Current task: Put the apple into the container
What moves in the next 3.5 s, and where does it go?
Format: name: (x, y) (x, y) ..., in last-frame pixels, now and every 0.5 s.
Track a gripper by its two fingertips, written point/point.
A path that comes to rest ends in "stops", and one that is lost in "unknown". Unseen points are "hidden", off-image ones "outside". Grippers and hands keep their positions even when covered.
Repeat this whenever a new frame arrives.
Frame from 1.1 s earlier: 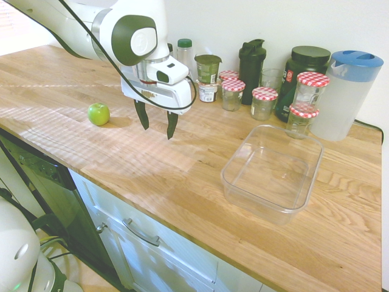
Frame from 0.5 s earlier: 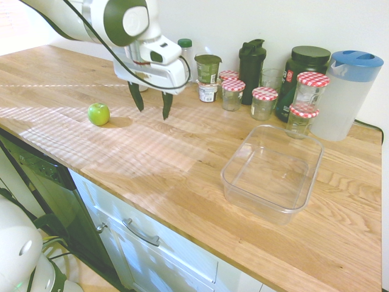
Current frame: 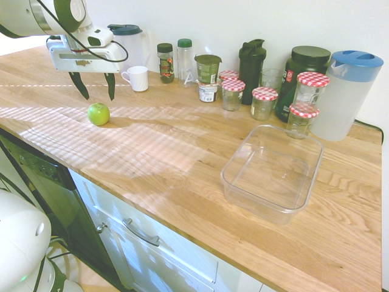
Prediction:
green apple: (98, 114) (98, 114) (103, 107) (108, 99) (139, 91) (222, 99) (259, 138) (268, 162)
gripper: (112, 96)/(88, 95) (110, 110)/(86, 110) (112, 117)/(89, 117) (108, 117)/(88, 117) (144, 83)/(125, 81) (237, 107)/(216, 99) (271, 152)/(249, 139) (277, 175)/(255, 162)

